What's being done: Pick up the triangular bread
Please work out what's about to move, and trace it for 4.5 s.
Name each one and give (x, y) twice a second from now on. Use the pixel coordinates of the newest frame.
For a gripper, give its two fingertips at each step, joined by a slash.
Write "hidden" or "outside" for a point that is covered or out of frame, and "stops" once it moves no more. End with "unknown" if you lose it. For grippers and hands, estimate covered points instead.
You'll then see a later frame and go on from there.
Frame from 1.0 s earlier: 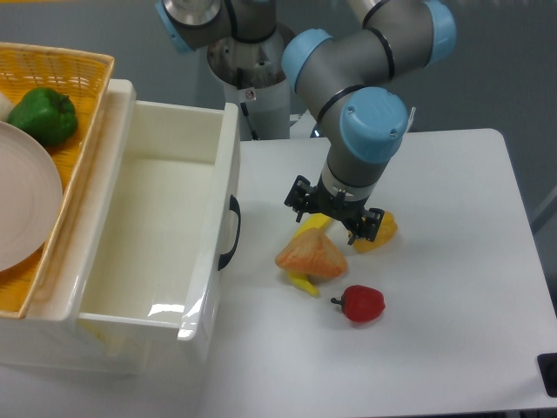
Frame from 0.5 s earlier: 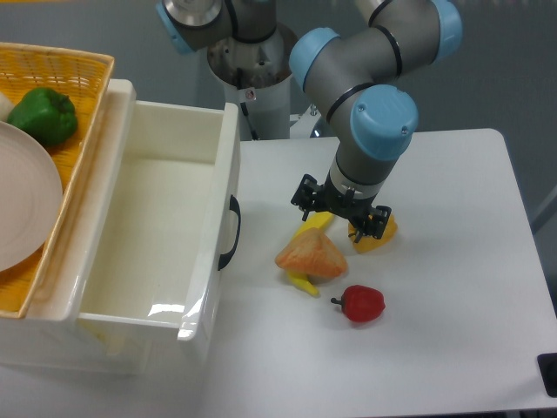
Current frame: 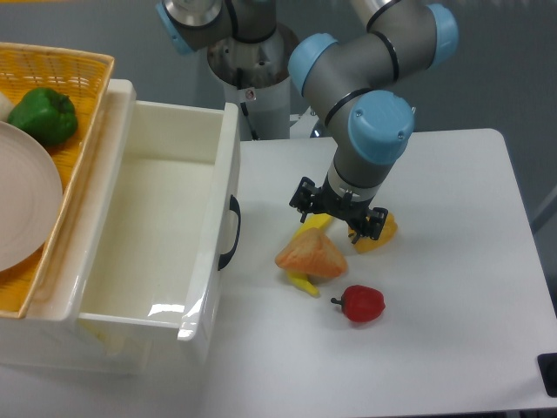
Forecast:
triangular bread: (312, 256) (312, 256) (312, 256) (312, 256) (312, 256) (312, 257) (316, 262) (319, 264) (325, 264) (330, 261)
gripper: (352, 237)/(305, 218) (349, 242)/(303, 224) (341, 252)/(297, 233) (334, 257)/(293, 237) (334, 259)/(293, 241) (332, 262)/(298, 247) (328, 263)/(306, 254) (319, 260)/(315, 258) (323, 262)/(323, 262) (330, 254)/(330, 254)

